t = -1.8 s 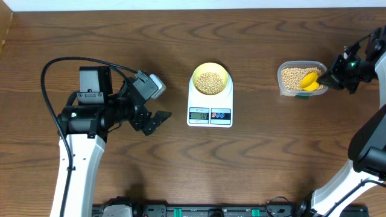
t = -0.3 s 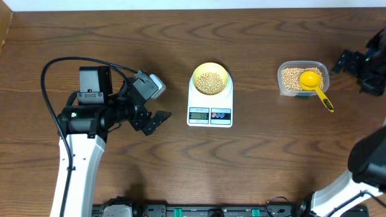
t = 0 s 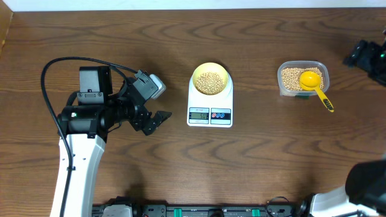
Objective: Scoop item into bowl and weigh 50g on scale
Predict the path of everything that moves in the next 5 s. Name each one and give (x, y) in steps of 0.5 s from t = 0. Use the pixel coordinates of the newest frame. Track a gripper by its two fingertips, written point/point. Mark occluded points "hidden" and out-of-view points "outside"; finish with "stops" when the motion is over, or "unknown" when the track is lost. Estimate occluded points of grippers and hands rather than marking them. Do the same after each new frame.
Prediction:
robot's right gripper: (348, 57)/(377, 73) (366, 46)/outside (367, 63)/outside (365, 65)/outside (365, 65)/outside (365, 65)/outside (365, 65)/outside (362, 56)/outside (326, 88)/(371, 89) (300, 111)/(339, 108) (293, 119)/(330, 116)

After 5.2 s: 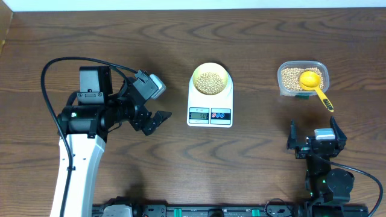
robot's left gripper: (151, 89)/(169, 114) (151, 89)/(169, 114) (151, 89)/(169, 114) (151, 89)/(169, 114) (151, 89)/(169, 114) (151, 89)/(169, 114) (149, 80)/(169, 105) (124, 84)/(156, 96) (113, 104)/(146, 109) (115, 117)/(147, 121) (115, 120)/(147, 123)

